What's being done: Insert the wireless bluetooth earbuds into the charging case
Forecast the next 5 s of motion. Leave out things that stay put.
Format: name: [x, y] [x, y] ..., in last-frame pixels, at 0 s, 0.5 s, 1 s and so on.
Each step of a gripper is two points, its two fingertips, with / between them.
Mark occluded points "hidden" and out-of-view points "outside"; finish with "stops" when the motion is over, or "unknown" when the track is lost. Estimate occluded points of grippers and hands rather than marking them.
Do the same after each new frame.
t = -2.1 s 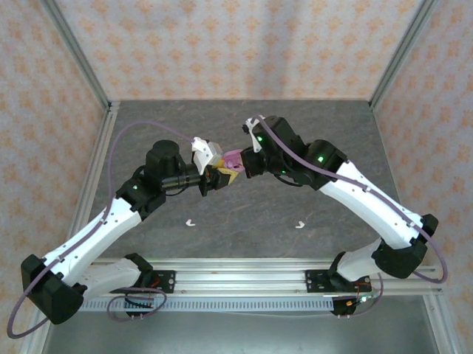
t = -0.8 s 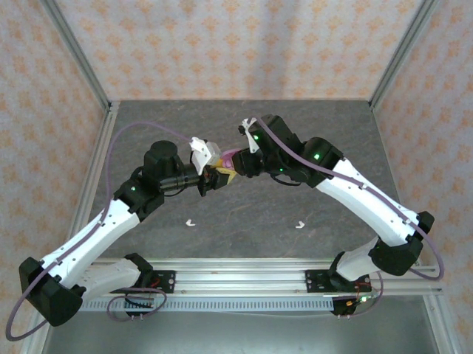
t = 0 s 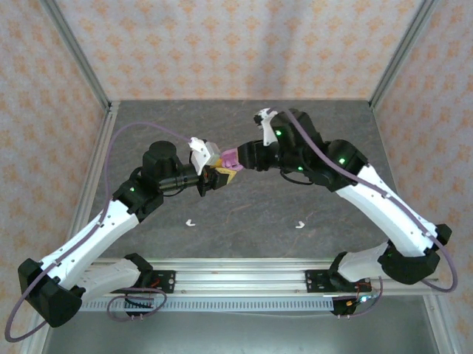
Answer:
pink charging case: [233, 159] [234, 158] [239, 151] [243, 150] [242, 146] [244, 142] [248, 145] [249, 164] stops
robot's left gripper: [230, 163]/[234, 170] [231, 162]/[235, 169] [238, 155]/[241, 162] [241, 151]/[245, 158] [241, 148]/[245, 155] [218, 137]/[236, 162] [188, 149]/[214, 164] [172, 165]/[199, 166] [179, 158]/[206, 159] [185, 147]/[210, 147] [190, 149]/[208, 149]
robot's right gripper: [239, 152]/[250, 149] [257, 133]/[269, 139] [240, 134]/[249, 145] [242, 142]/[249, 151] [245, 142]/[247, 146] [248, 137]/[250, 141] [252, 141]/[255, 144] [249, 157]/[252, 160] [250, 160]/[258, 164] [261, 151]/[272, 155] [272, 173]/[283, 178]

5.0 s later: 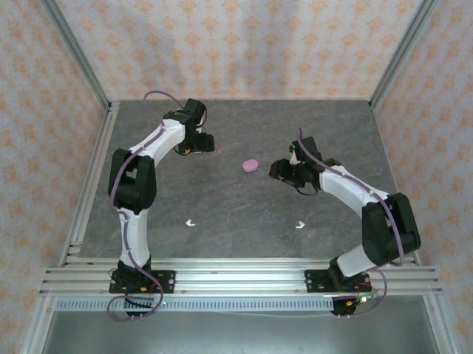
white charging case: [197, 146] [197, 146] [197, 148] [211, 151] [226, 159] [236, 170] [235, 172] [232, 171] [239, 153] [242, 142] [243, 137]
robot's left gripper: [190, 149]/[208, 149] [189, 147]/[205, 146] [193, 148]/[202, 148] [198, 157]/[206, 159] [231, 168]/[236, 175] [233, 170]/[238, 178] [232, 172]/[237, 180] [228, 171]/[234, 180] [212, 144]/[229, 157] [230, 137]/[239, 140] [235, 134]/[239, 136]
robot's right gripper: [272, 173]/[283, 177] [274, 177]/[285, 181] [274, 176]/[285, 181] [274, 164]/[284, 169] [264, 153]/[272, 158] [244, 174]/[253, 177] [238, 172]/[245, 175] [237, 172]/[238, 172] [247, 158]/[247, 159] [252, 138]/[252, 138] [252, 134]/[252, 134]

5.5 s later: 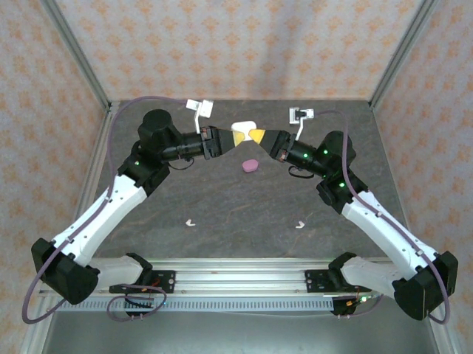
white charging case: [244, 131] [239, 140] [231, 162] [226, 163] [221, 165] [209, 166] [194, 167] [189, 167] [188, 168] [188, 168] [192, 170]
white earbud: [190, 223] [190, 223] [190, 223] [190, 223] [190, 223] [190, 223] [190, 223] [190, 223] [190, 223] hidden [251, 202]
robot's left gripper: [241, 134]/[243, 135] [235, 144]/[235, 145] [226, 163]/[226, 165] [227, 167]/[228, 169] [224, 170]/[224, 172] [202, 171]/[203, 172] [189, 174]/[190, 175] [187, 173]/[188, 175] [185, 175]/[186, 177] [185, 175]/[186, 177] [189, 176]/[190, 178]
robot's right gripper: [252, 134]/[252, 135] [252, 142]/[256, 142] [240, 165]/[246, 161] [236, 163]/[244, 159] [241, 152]/[249, 150] [243, 152]/[251, 154] [189, 210]/[198, 206] [185, 227]/[194, 219] [187, 224]/[195, 216] [193, 219]/[198, 215] [244, 200]/[249, 200]

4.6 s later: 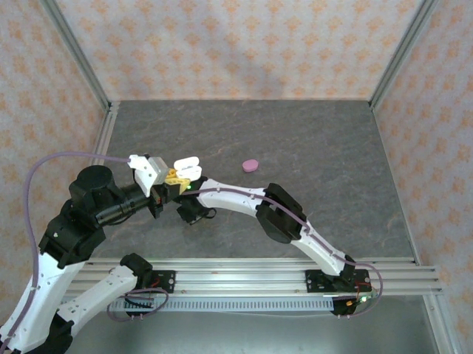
white charging case: [188, 168] [194, 169] [201, 167] [203, 166] [205, 167] [205, 168] [206, 169] [207, 169] [211, 172] [219, 171] [229, 169]
white earbud: hidden [253, 202] [265, 203] hidden hidden hidden [259, 203] [259, 203] [257, 201] [255, 185] [253, 166]
robot's left gripper: [185, 176]/[186, 177] [191, 175]/[192, 176] [197, 173]/[198, 174] [199, 172]/[200, 173] [200, 174]/[201, 175] [200, 175]/[201, 176] [202, 175]/[203, 176] [203, 175]/[204, 176] [206, 176]/[206, 177] [211, 180]/[212, 181] [222, 177]/[222, 178]
robot's right gripper: [195, 217]/[200, 215] [257, 199]/[261, 200] [256, 197]/[266, 202] [250, 200]/[261, 206] [252, 196]/[264, 202] [253, 198]/[264, 202] [256, 197]/[265, 201] [257, 199]/[265, 202] [259, 199]/[263, 201] [263, 179]/[266, 179] [264, 154]/[266, 154]

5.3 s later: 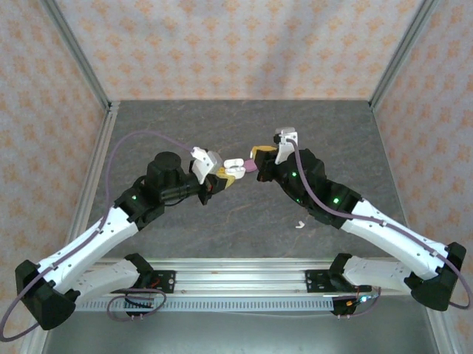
white charging case: [234, 168] [235, 163] [235, 159] [236, 156] [236, 156] [236, 156] [236, 157] [233, 162] [231, 166] stops
white earbud: [252, 154] [244, 155] [236, 156] [231, 157] [231, 158] [231, 160] [231, 160] [229, 164] [228, 168] stops
robot's left gripper: [230, 174]/[231, 175] [233, 165]/[234, 167] [233, 162]/[234, 163] [233, 162]/[234, 163] [233, 162]/[234, 163] [233, 162]/[234, 163] [233, 163]/[234, 164] [228, 170]/[229, 171] stops
robot's right gripper: [257, 149]/[258, 149] [243, 148]/[244, 148] [237, 151]/[238, 150] [235, 152]/[236, 151] [233, 154]/[235, 153] [230, 160]/[238, 155] [238, 148]/[249, 145] [279, 149]/[290, 153] [301, 215]/[309, 221] [301, 220]/[306, 225] [300, 222]/[305, 226]

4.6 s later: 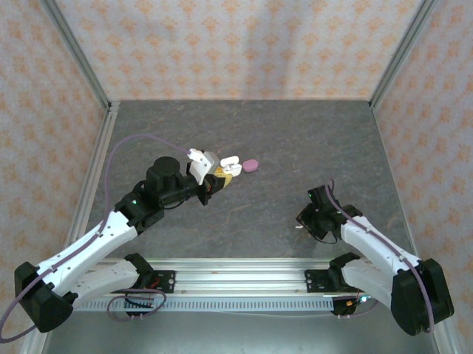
white charging case: [231, 166] [231, 166] [226, 168] [222, 170] stops
white earbud: [228, 168] [228, 168] [223, 171] [219, 173] stops
white earbud: [300, 225] [300, 225] [285, 217] [271, 210] [269, 209] [269, 209] [269, 209] [269, 209] [269, 209] [272, 206] [274, 201]
robot's left gripper: [228, 173]/[228, 174] [227, 173]/[228, 174] [225, 174]/[226, 175] [218, 177]/[219, 178] [217, 179]/[218, 180] [220, 179]/[220, 180] stops
robot's right gripper: [301, 220]/[306, 225] [300, 222]/[305, 226] [288, 205]/[292, 206] [267, 206]/[270, 205] [265, 202]/[275, 198] [269, 201]/[282, 205] [265, 201]/[275, 203] [265, 203]/[274, 204] [266, 206]/[275, 207] [268, 206]/[274, 207] [274, 184]/[279, 184]

